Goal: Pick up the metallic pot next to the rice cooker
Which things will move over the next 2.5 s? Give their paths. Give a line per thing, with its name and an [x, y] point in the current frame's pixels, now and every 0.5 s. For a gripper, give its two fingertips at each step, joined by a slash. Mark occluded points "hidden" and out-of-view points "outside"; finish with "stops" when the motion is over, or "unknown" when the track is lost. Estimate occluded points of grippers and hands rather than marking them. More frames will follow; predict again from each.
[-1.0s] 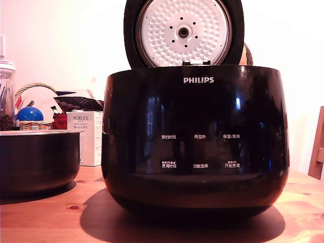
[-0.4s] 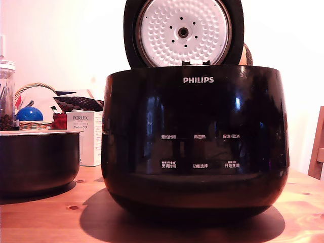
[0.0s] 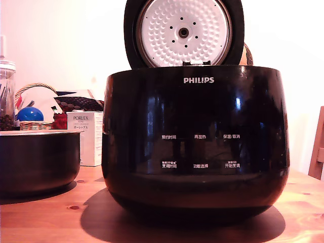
dark metallic pot: [29, 164] [29, 164] [29, 164] [25, 161] [21, 159] [22, 126]
black robot gripper: outside outside [24, 141]/[15, 133] [24, 150]/[18, 145] [23, 160]/[20, 157] [26, 130]/[23, 128]

